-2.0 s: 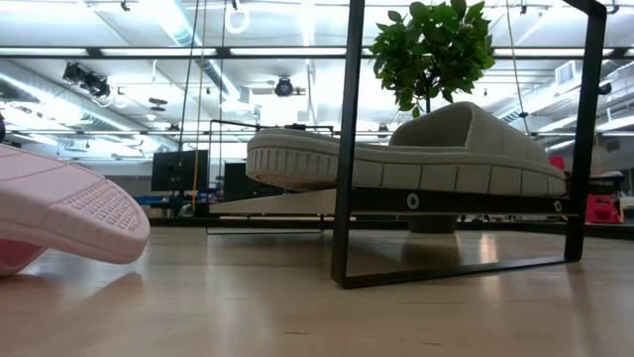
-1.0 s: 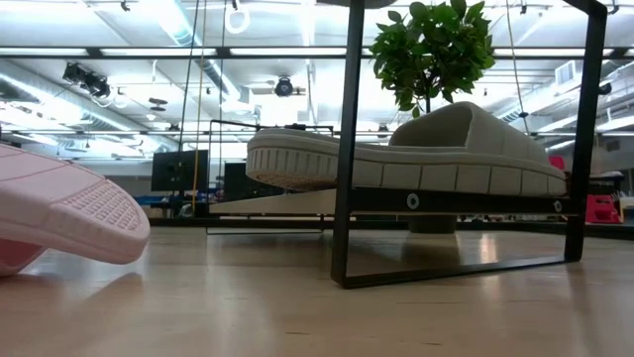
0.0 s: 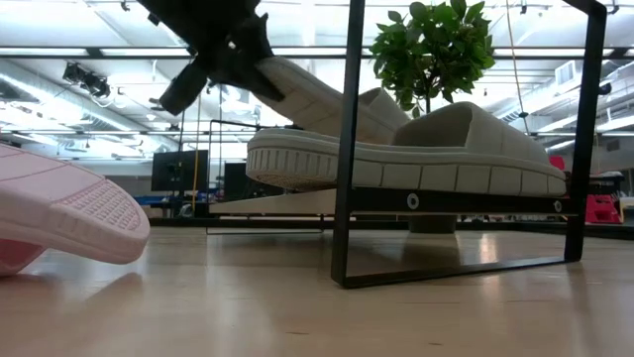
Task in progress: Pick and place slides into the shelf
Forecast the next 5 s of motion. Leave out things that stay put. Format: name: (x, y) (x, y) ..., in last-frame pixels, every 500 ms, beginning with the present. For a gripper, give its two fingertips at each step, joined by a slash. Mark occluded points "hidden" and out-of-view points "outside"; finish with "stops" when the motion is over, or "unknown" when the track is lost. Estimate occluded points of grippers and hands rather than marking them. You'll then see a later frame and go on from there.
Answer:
beige slide sandal: (335, 107) (334, 116) (334, 131) (334, 141) (330, 145) (325, 154) (321, 161) (318, 164) stops
robot's left gripper: (286, 87)/(282, 94) (276, 81)/(271, 89) (287, 125)/(282, 134) (286, 132)/(281, 141) (285, 143)/(272, 160) (282, 150)/(261, 173) (274, 163)/(246, 187) (277, 148)/(250, 171) (244, 134)/(214, 146) (183, 54)/(155, 21) outside

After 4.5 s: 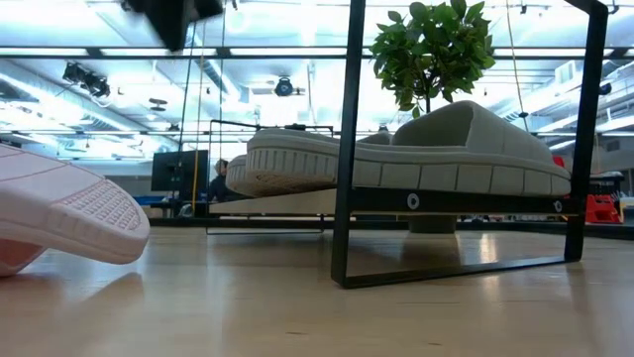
pink slide sandal: (48, 208) (48, 208) (48, 208) (48, 208) (48, 208) (48, 208) (48, 208) (48, 208) (48, 206) (49, 195) (51, 183)
robot's left gripper: (183, 54)/(155, 21) outside (278, 37)/(285, 19) outside (258, 6)/outside (28, 11)/outside outside outside outside outside outside

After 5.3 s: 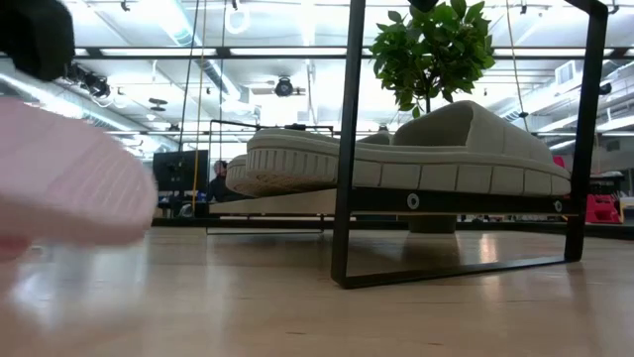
pink slide sandal: (52, 177) (83, 72) (156, 59) (254, 66) (278, 66) (295, 35) (303, 19) (306, 21) (311, 29) (319, 34) (304, 22)
robot's left gripper: outside outside (122, 33)/(121, 30) (227, 59)/(227, 60) (240, 58)/(241, 61) (259, 9)/(260, 10) (260, 6)/(262, 8) (261, 5)/(262, 7) outside/(261, 3) outside outside
robot's right gripper: outside outside outside outside outside outside outside (388, 3)/(379, 7) (385, 13)/(383, 13) stops

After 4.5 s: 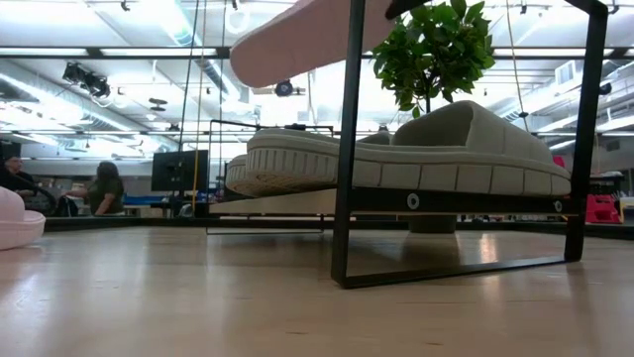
pink slide sandal: (319, 34) (304, 22) (289, 11) (277, 2) hidden hidden hidden hidden hidden hidden hidden
robot's right gripper: (388, 16)/(386, 16) (389, 14)/(386, 12) outside outside outside outside outside outside outside outside outside

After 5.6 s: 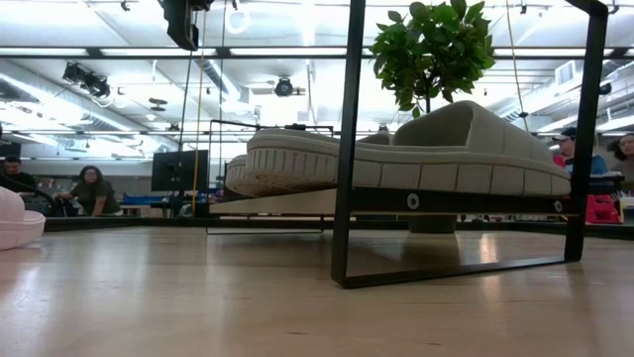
pink slide sandal: hidden (322, 1) (332, 36) (326, 98) (319, 143) (317, 165) hidden hidden hidden hidden hidden
robot's left gripper: outside (260, 10)/(261, 1) (254, 48)/(257, 40) (249, 96)/(254, 89) (243, 141)/(248, 135) (243, 165)/(249, 159) (243, 171)/(249, 165) (241, 179)/(253, 168) (240, 184)/(254, 172) (231, 196)/(256, 174) (196, 174)/(224, 154)

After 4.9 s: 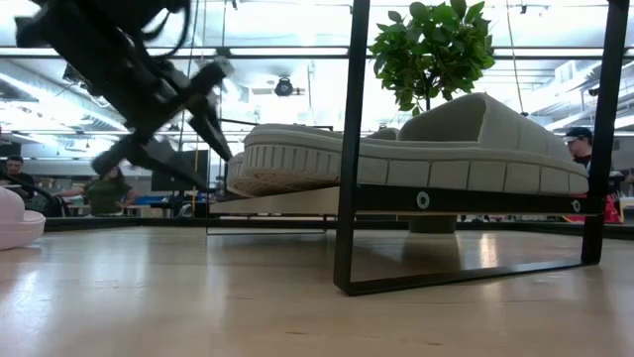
pink slide sandal: (12, 221) (12, 221) (12, 221) (12, 221) (12, 221) (12, 221) (12, 221) (12, 221) (12, 221) (19, 220) (24, 215)
robot's left gripper: (205, 181)/(233, 160) (91, 158)/(106, 141) (37, 189)/(24, 177) (49, 204)/(43, 193) (20, 181)/(11, 153) outside outside outside outside outside outside

